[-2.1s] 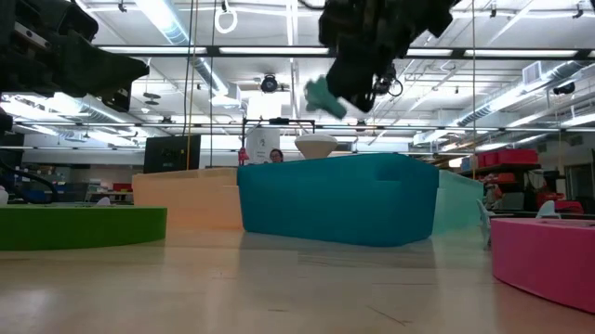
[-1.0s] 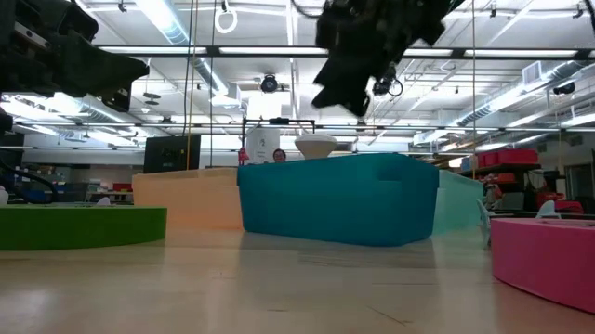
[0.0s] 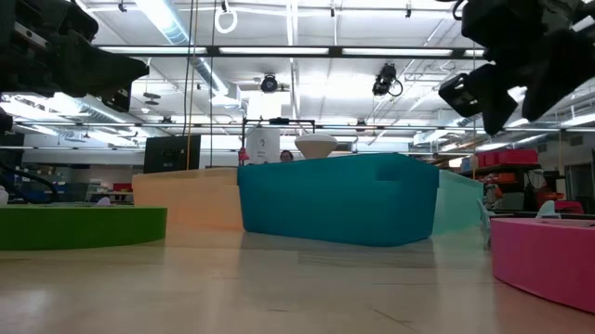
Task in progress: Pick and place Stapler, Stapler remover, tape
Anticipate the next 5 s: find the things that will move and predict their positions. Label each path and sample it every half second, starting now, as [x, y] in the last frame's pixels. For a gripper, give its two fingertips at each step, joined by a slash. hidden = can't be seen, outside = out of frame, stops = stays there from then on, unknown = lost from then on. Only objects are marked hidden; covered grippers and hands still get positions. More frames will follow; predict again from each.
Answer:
gray staple remover: [514, 224] [510, 224] [506, 225] [499, 226] [493, 227] [488, 217] [485, 191] [464, 138] [399, 125] [346, 150] hidden
robot's right gripper: [526, 121]/[492, 132] [551, 180]/[503, 177] [567, 212]/[513, 202] [563, 203]/[508, 190] [539, 220]/[501, 210] [521, 216]/[517, 214] [508, 185]/[508, 185] [513, 112]/[512, 112] [418, 96]/[417, 96] [371, 150]/[370, 150] [363, 166]/[358, 163]

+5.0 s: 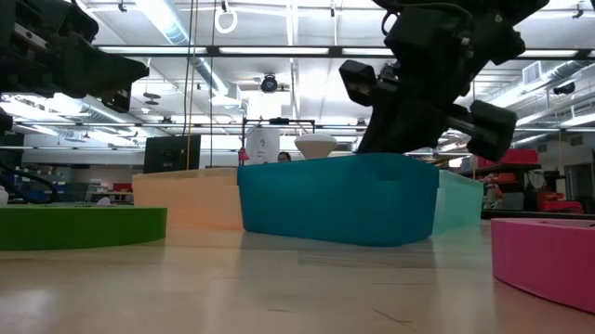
pink tape roll: [554, 262] [554, 262] [554, 262] [554, 262] [554, 262] [554, 262] [554, 262] [554, 262] [561, 252] [560, 176] [473, 96]
robot's right gripper: [363, 166]/[359, 163] [364, 156]/[345, 144] [357, 75]/[347, 72] [383, 45]/[368, 46] [475, 29]/[437, 41] [556, 100]/[501, 114] outside/[519, 199] outside/[508, 242] outside/[541, 252] [589, 178]/[548, 185] [416, 102]/[406, 103]

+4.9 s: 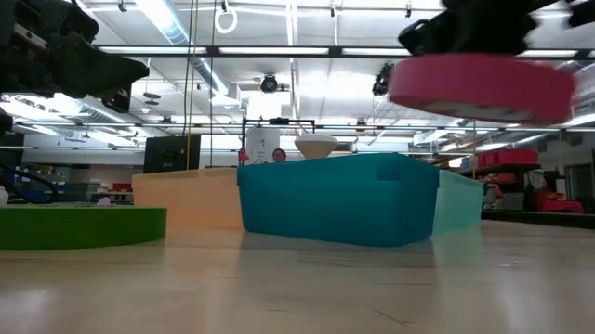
pink tape roll: [482, 90] [419, 137] hidden hidden hidden hidden hidden hidden hidden hidden hidden
robot's right gripper: [431, 100]/[419, 102] [380, 139]/[378, 138] [387, 166]/[387, 166] [382, 169]/[382, 167] [383, 187]/[383, 185] [374, 183]/[371, 181] [372, 176]/[367, 172] [379, 141]/[370, 143] [429, 110]/[400, 119] [554, 88]/[473, 100] outside/[562, 117]

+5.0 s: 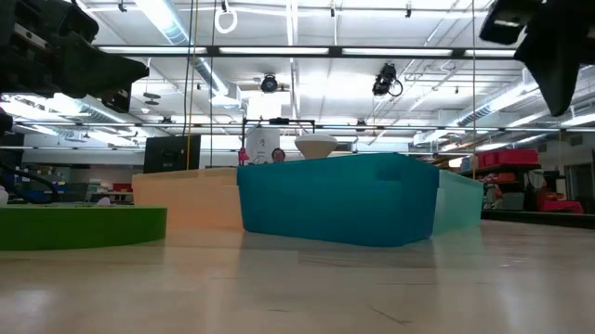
robot's right gripper: outside/[562, 117] outside outside outside outside outside outside outside outside outside outside

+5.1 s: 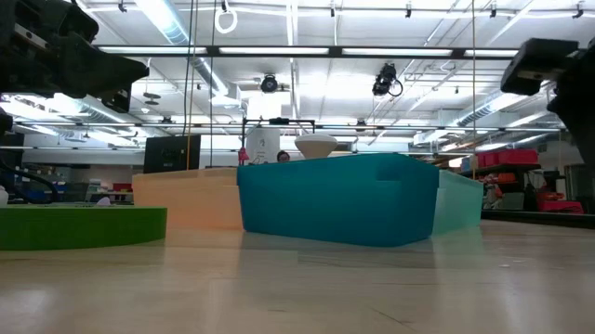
red stapler: hidden [561, 58] [390, 50] [339, 34] [309, 16] [271, 66] [230, 111] hidden hidden hidden hidden
robot's right gripper: outside outside/[563, 123] [457, 105]/[432, 104] [372, 88]/[365, 86] [328, 48]/[330, 56] [295, 96]/[300, 103] [261, 135]/[268, 139] [275, 180]/[281, 182] [273, 178]/[280, 180] [261, 167]/[276, 173] [253, 111]/[260, 126]

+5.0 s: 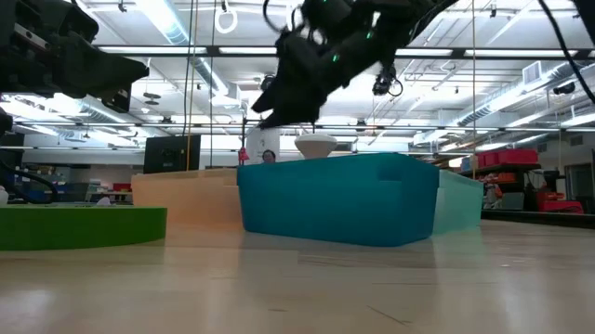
robot's right gripper: [253, 111]/[260, 126] [267, 34]/[270, 51] [266, 23]/[269, 34] [262, 24]/[263, 30] [334, 60]/[334, 60] [417, 94]/[417, 95] [452, 108]/[452, 108] [458, 100]/[458, 100] [470, 101]/[470, 102] [475, 87]/[474, 88] [476, 79]/[475, 80]

